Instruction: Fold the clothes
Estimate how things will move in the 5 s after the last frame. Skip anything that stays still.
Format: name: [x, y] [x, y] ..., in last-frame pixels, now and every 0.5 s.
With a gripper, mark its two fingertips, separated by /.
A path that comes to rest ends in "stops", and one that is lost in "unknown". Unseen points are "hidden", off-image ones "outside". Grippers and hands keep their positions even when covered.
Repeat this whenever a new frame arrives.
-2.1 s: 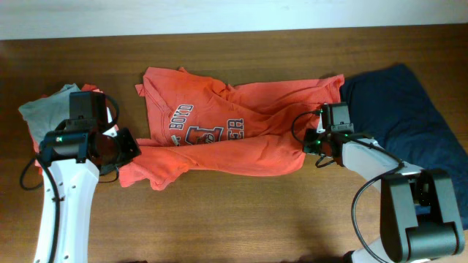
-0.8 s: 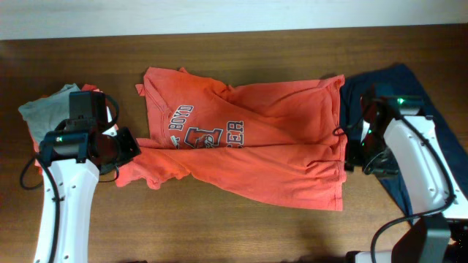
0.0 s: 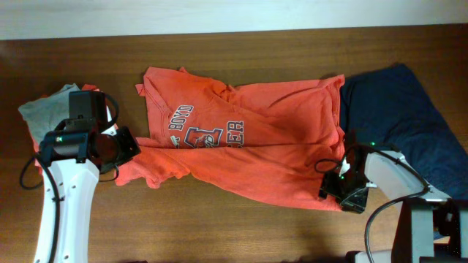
red soccer T-shirt: [241, 137] [241, 137] [234, 128] [229, 122] [235, 122] [237, 61] [228, 60] [233, 102] [236, 118] stops
robot's left gripper: [125, 152]/[126, 152] [125, 154]/[127, 153] [122, 147]/[122, 147] [75, 107]/[75, 107] [85, 76]/[85, 76] outside [78, 38]/[78, 38] [129, 131]/[129, 131] [140, 175]/[140, 175] [144, 187]/[144, 187] [141, 187]/[141, 187]
robot's right gripper: [320, 200]/[343, 209] [331, 204]/[331, 205] [337, 164]/[337, 164] [401, 111]/[401, 111] [390, 86]/[391, 87] [378, 4]/[379, 4] [390, 54]/[390, 54] [356, 138]/[356, 138] [351, 171]/[352, 171] [348, 186]/[349, 186] [349, 186]/[349, 186]

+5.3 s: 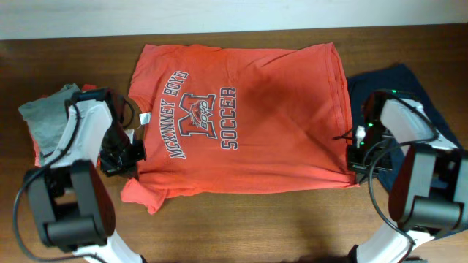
navy blue garment: [414, 145] [414, 145] [414, 145] [414, 145] [418, 147] [434, 154] [443, 159] stops
stack of folded gray and red clothes: [69, 130] [69, 130] [69, 130] [69, 130] [69, 130] [69, 130] [69, 130] [69, 130] [68, 131] [65, 131] [60, 133]
robot's left gripper: [137, 180]/[137, 180] [131, 178]/[137, 176] [129, 173]/[138, 170] [129, 161]/[141, 157] [129, 160]/[143, 155] [129, 160]/[143, 155] [125, 153]/[139, 148] [118, 119]/[120, 118] [127, 123]/[127, 123] [98, 137]/[98, 137] [96, 127]/[101, 124]
robot's right gripper: [357, 183]/[357, 183] [356, 181]/[363, 183] [367, 140]/[369, 141] [383, 142]/[383, 143] [382, 137]/[383, 138] [432, 143]/[433, 143] [429, 126]/[437, 133] [382, 98]/[391, 101] [346, 105]/[355, 107] [343, 110]/[351, 112] [343, 111]/[352, 112]

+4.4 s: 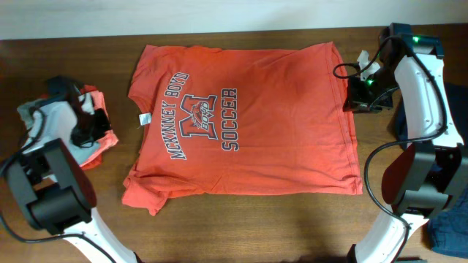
red soccer T-shirt: [241, 122] [241, 122] [241, 122] [241, 122] [239, 122] [234, 123] stops
stack of folded gray and red clothes: [67, 131] [61, 133] [55, 134] stops
robot's left gripper: [103, 135]/[103, 135] [92, 135]/[97, 132] [125, 105]/[131, 103] [151, 106]/[156, 104] [143, 107]/[148, 106] [116, 97]/[122, 96] [126, 118]/[133, 116] [128, 143]/[136, 141] [132, 166]/[141, 164] [140, 212]/[158, 205] [146, 214]/[161, 208]
robot's right gripper: [343, 110]/[351, 111] [343, 111]/[351, 112] [344, 114]/[353, 115] [344, 115]/[353, 116] [344, 115]/[353, 116] [344, 115]/[353, 117] [346, 120]/[357, 121] [347, 141]/[361, 143] [336, 171]/[372, 177] [320, 169]/[351, 180] [323, 173]/[354, 186]

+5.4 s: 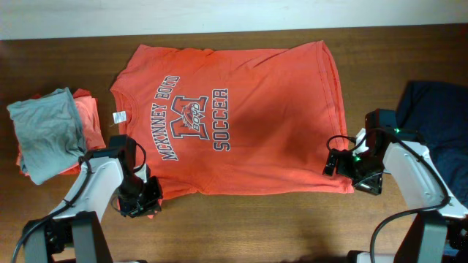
robot's left gripper: [155, 213]/[159, 211] [158, 205]/[158, 205] [152, 207]/[154, 206] [126, 211]/[144, 202] [126, 210]/[144, 200] [132, 200]/[132, 200] [124, 190]/[124, 190] stops
robot's right gripper: [324, 173]/[356, 186] [325, 169]/[356, 182] [326, 169]/[355, 181] [326, 169]/[355, 181] [326, 169]/[355, 181] [326, 169]/[355, 181] [328, 169]/[357, 181] [330, 166]/[362, 178] [328, 175]/[359, 188] [335, 180]/[352, 187] [343, 185]/[343, 185]

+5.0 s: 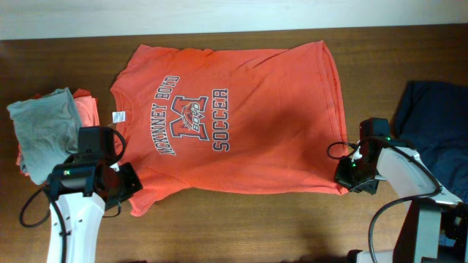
red soccer T-shirt: [230, 122] [230, 123] [234, 132] [237, 129] [238, 123] [238, 123] [238, 123] [239, 123] [241, 123] [250, 125] [250, 129]
robot's left gripper: [124, 190]/[124, 190] [126, 197]/[126, 197] [121, 193]/[121, 193] [127, 165]/[127, 165] [130, 143]/[130, 143] [135, 149]/[138, 147] [131, 160]/[143, 153] [138, 162]/[138, 162] [138, 161]/[138, 161] [148, 143]/[148, 143] [168, 153]/[168, 153]
robot's right gripper: [343, 185]/[343, 185] [342, 180]/[343, 180] [382, 179]/[382, 179] [380, 157]/[380, 157] [357, 139]/[357, 139] [350, 135]/[357, 137] [342, 135]/[357, 141] [344, 144]/[344, 144] [337, 141]/[337, 141] [342, 145]/[345, 146] [342, 148]/[346, 149]

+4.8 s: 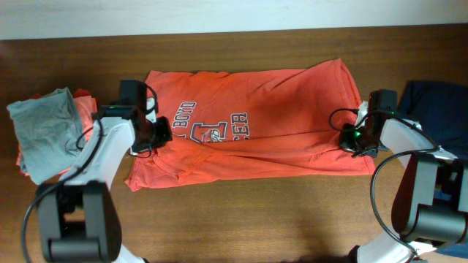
red soccer T-shirt: [250, 126] [250, 135] [250, 158] stops
robot's left gripper: [164, 142]/[164, 142] [168, 167]/[168, 167] [163, 195]/[163, 195] [156, 174]/[156, 174] [130, 119]/[149, 114] [142, 83]/[156, 80] [147, 98]/[160, 94] [154, 101]/[154, 101] stops
robot's right gripper: [342, 147]/[346, 148] [343, 159]/[346, 160] [345, 185]/[349, 187] [349, 171]/[354, 173] [357, 142]/[372, 147] [356, 143]/[371, 148] [356, 143]/[371, 148] [356, 143]/[371, 148] [359, 104]/[378, 109] [343, 90]/[359, 94] [340, 90]/[352, 93]

